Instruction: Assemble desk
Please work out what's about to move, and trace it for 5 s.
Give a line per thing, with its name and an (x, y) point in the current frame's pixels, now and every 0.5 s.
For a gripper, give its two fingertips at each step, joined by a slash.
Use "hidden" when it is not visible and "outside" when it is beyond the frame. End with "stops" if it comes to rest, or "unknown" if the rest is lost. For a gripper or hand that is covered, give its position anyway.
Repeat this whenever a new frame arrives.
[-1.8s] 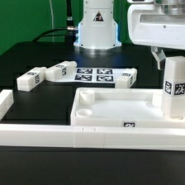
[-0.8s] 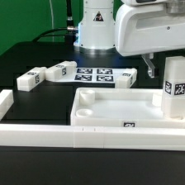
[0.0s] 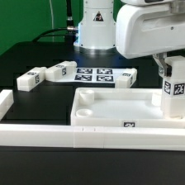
gripper: (169, 75)/(183, 72) (166, 75)/(183, 73) (164, 73)/(182, 74) (167, 73)/(182, 75) (165, 72)/outside (157, 73)/outside (158, 75)/outside (162, 77)/outside (169, 76)/outside (170, 76)/(183, 73) (168, 75)/outside

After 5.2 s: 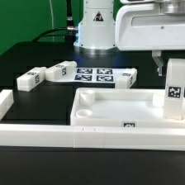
gripper: (168, 74)/outside (169, 73)/outside (164, 72)/outside (159, 74)/outside (159, 76)/outside (165, 78)/outside (169, 78)/outside (173, 77)/(183, 73) (170, 76)/outside (167, 75)/(183, 75) (166, 75)/(183, 76)

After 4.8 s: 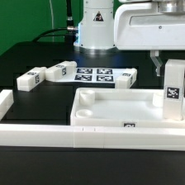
white desk leg: (175, 91) (174, 91) (175, 91) (175, 91) (175, 91) (176, 91) (176, 91) (175, 91) (172, 91) (169, 92) (166, 92)
white desk top: (129, 110) (129, 111) (129, 111) (129, 111) (129, 111) (129, 111) (129, 111) (128, 111) (126, 110) (123, 109) (121, 108)
gripper: (166, 75)/(183, 76) (168, 74)/(183, 76) (166, 73)/outside (164, 74)/outside (162, 76)/outside (164, 78)/outside (168, 78)/outside (172, 77)/outside (169, 77)/outside (167, 76)/outside (158, 76)/(176, 77)

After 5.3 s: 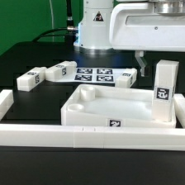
gripper: (151, 75)/outside (153, 61)/outside (151, 60)/outside (134, 53)/(167, 51) (136, 54)/(168, 52) (129, 53)/(161, 51) (124, 53)/(156, 52) (116, 55)/(147, 55) (111, 59)/(140, 61) (111, 63)/(140, 65) (104, 65)/(132, 67)

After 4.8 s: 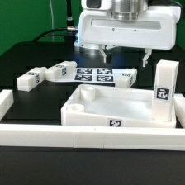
white desk leg: (126, 79) (126, 79) (126, 79) (126, 79) (126, 79) (126, 79) (126, 79) (125, 79) (124, 76) (123, 73) (123, 68)
gripper: (110, 63)/(138, 66) (104, 66)/(131, 68) (103, 68)/(130, 70) (108, 70)/(135, 71) (109, 71)/(136, 72) (108, 76)/(134, 77) (107, 77)/(132, 79) (108, 79)/(133, 81) (115, 80)/(126, 81) (115, 77)/(126, 78) (115, 58)/(128, 58)

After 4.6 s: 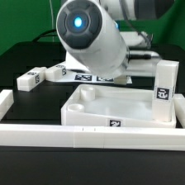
white desk leg: (123, 73) (123, 67) (124, 60) (126, 61) (126, 60) (125, 63) (107, 65) (90, 67) (85, 67) (81, 70) (78, 72)
gripper: (115, 74)/(126, 74) (115, 58)/(127, 58) (115, 57)/(128, 56) (116, 54)/(130, 53) (113, 44)/(128, 43) (118, 42)/(134, 41) (88, 42)/(104, 41) (84, 41)/(100, 40) (78, 41)/(94, 41) (73, 45)/(90, 46) (69, 46)/(86, 46)

